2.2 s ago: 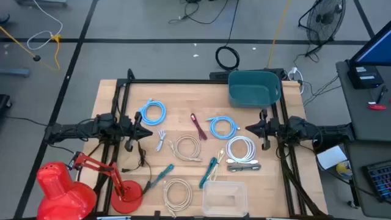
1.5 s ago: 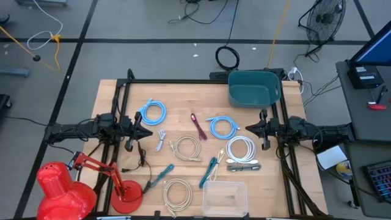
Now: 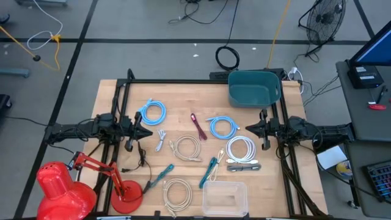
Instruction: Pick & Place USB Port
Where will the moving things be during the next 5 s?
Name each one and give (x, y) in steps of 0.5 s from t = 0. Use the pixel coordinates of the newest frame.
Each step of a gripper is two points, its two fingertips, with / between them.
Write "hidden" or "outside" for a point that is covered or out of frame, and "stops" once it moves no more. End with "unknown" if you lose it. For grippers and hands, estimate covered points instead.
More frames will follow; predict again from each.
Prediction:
robot's left gripper: (153, 135)/(153, 136) (153, 134)/(153, 136) (153, 135)/(153, 136) (152, 129)/(152, 130) (121, 86)/(121, 87) (109, 82)/(108, 82) (135, 92)/(134, 92) (154, 102)/(157, 106) (146, 99)/(153, 104) (144, 102)/(149, 107) (144, 106)/(149, 111)
robot's right gripper: (244, 129)/(244, 129) (248, 125)/(248, 125) (250, 115)/(250, 115) (250, 113)/(250, 113) (252, 108)/(252, 108) stops

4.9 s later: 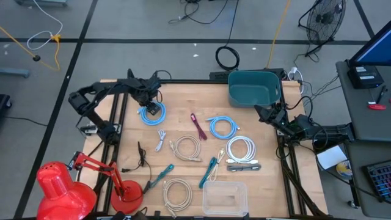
blue coiled network cable: (153, 112) (155, 114) (161, 109) (185, 106) (200, 108) (202, 112) (202, 115) (204, 117) (206, 118) stops
robot's left gripper: (144, 105)/(150, 110) (147, 109)/(148, 110) (156, 104)/(157, 105) (180, 91)/(180, 92) (198, 101)/(199, 102) (195, 105)/(196, 106) (196, 104)/(197, 105) (198, 106)/(199, 107) (201, 109)/(202, 110) (202, 110)/(202, 111) (201, 105)/(203, 109)
robot's right gripper: (252, 108)/(252, 108) (252, 107)/(252, 107) (249, 112)/(249, 112) (246, 105)/(244, 108) (225, 112)/(224, 114) (215, 115)/(214, 117) (215, 114)/(214, 117) stops

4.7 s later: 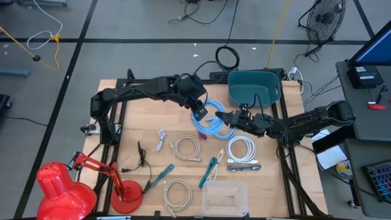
blue coiled network cable: (208, 117) (210, 117) (235, 86) (244, 87) (250, 89) (244, 93) (248, 94) (251, 96) stops
robot's left gripper: (203, 106)/(204, 107) (196, 102)/(199, 108) (177, 94)/(180, 99) (178, 109)/(180, 114) (180, 111)/(182, 116) (181, 111)/(183, 116) (180, 113)/(183, 119) (180, 113)/(183, 119) (181, 113)/(183, 119) (184, 113)/(187, 118) (202, 110)/(205, 115)
robot's right gripper: (215, 112)/(215, 113) (216, 112)/(216, 112) (243, 84)/(243, 85) (250, 85)/(251, 85) (255, 84)/(256, 85) (246, 86)/(247, 86) (246, 86)/(248, 86) (246, 82)/(253, 83) (249, 80)/(252, 80) (238, 106)/(237, 106) (291, 122)/(284, 117)

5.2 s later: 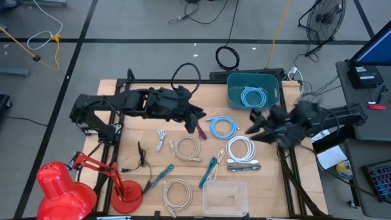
robot's left gripper: (204, 110)/(207, 114) (195, 113)/(199, 117) (191, 108)/(194, 113) (194, 124)/(194, 129) (199, 127)/(196, 131) (197, 125)/(194, 129) (200, 121)/(198, 125) (200, 122)/(197, 126) (199, 127)/(197, 131) (197, 128)/(194, 132) (195, 130)/(195, 130)
robot's right gripper: (248, 137)/(244, 132) (239, 128)/(240, 123) (238, 131)/(239, 127) (246, 120)/(247, 117) (248, 120)/(249, 117) (246, 124)/(247, 121) stops

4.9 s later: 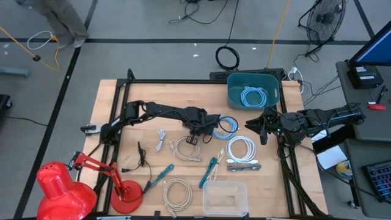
maroon USB cable: (196, 126) (195, 125) (199, 130) (215, 125) (226, 120) (228, 117) (229, 119) (231, 123) stops
robot's left gripper: (195, 130)/(195, 131) (195, 127)/(195, 128) (199, 132)/(199, 132) (214, 136)/(214, 136) (227, 121)/(227, 121) (230, 115)/(230, 116) (230, 120)/(231, 121) (234, 123)/(234, 124) (235, 125)/(235, 125) (233, 125)/(233, 126) (233, 129)/(233, 130)
robot's right gripper: (245, 124)/(246, 122) (245, 124)/(246, 122) (246, 125)/(247, 122) (245, 123)/(246, 121) (239, 117)/(239, 114) (235, 121)/(235, 116) (235, 121)/(234, 114) (234, 121)/(233, 114) (230, 122)/(229, 117) (230, 123)/(229, 120) (231, 121)/(231, 121)

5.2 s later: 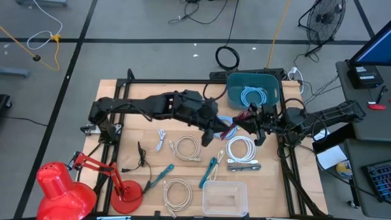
maroon USB cable: (234, 125) (233, 138) (233, 166) (226, 189) (226, 195) (228, 193) (229, 185) hidden hidden hidden hidden
robot's left gripper: (228, 128)/(228, 130) (210, 115)/(210, 117) (201, 123)/(202, 125) (189, 147)/(189, 149) (179, 160)/(180, 163) (178, 161)/(178, 164) (178, 161)/(178, 164) (176, 163)/(176, 166) (174, 172)/(174, 174) stops
robot's right gripper: (233, 119)/(233, 118) (231, 134)/(231, 133) (228, 162)/(228, 161) (218, 188)/(218, 188) (219, 194)/(219, 193) (223, 193)/(223, 193) (227, 180)/(227, 179) (222, 187)/(222, 187) (221, 198)/(221, 198) (223, 203)/(223, 203) (219, 198)/(219, 197)

